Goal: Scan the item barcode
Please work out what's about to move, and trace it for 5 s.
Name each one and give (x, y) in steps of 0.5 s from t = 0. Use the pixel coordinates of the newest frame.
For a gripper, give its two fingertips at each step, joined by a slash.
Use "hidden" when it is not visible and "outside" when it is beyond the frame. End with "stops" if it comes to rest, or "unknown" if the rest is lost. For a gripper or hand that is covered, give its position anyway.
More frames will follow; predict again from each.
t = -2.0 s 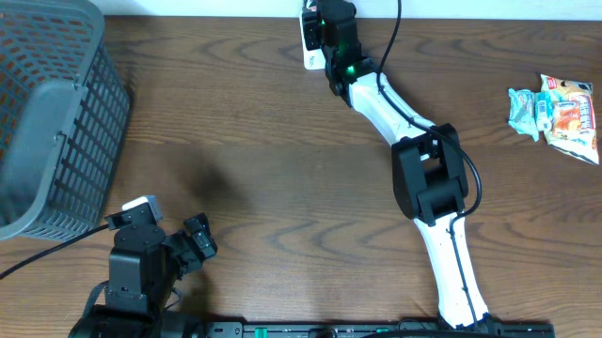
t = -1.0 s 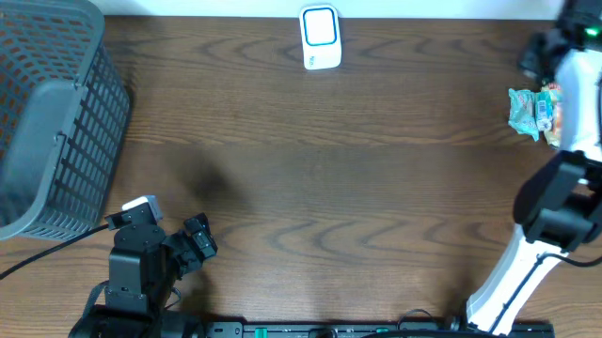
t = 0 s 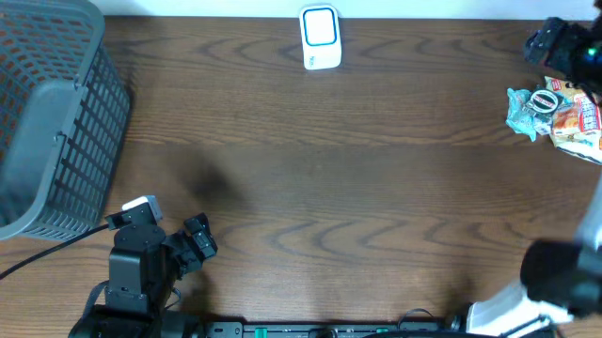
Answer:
robot's right gripper: (525, 41)/(571, 64) (467, 107)/(521, 112) (439, 185)/(487, 191) (438, 192)/(486, 199) (438, 184)/(486, 185) (426, 192)/(477, 179) (415, 195)/(465, 182) (428, 191)/(479, 187) stops

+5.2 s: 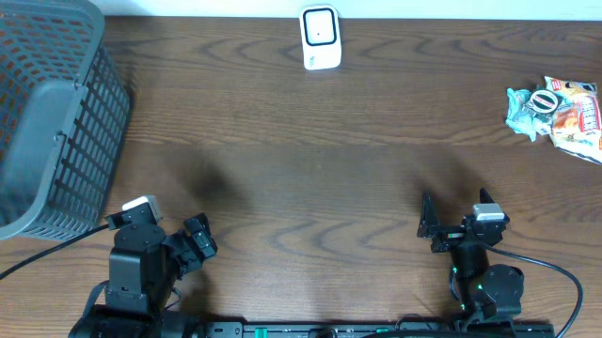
robot's left gripper: (156, 235)/(203, 217) (156, 235)/(203, 217) (156, 235)/(203, 217) (156, 232)/(203, 214) (167, 184)/(221, 195) (173, 178)/(225, 193) (175, 182)/(226, 196) (180, 187)/(228, 198) (169, 190)/(215, 192) (162, 190)/(211, 192) (153, 193)/(203, 191)

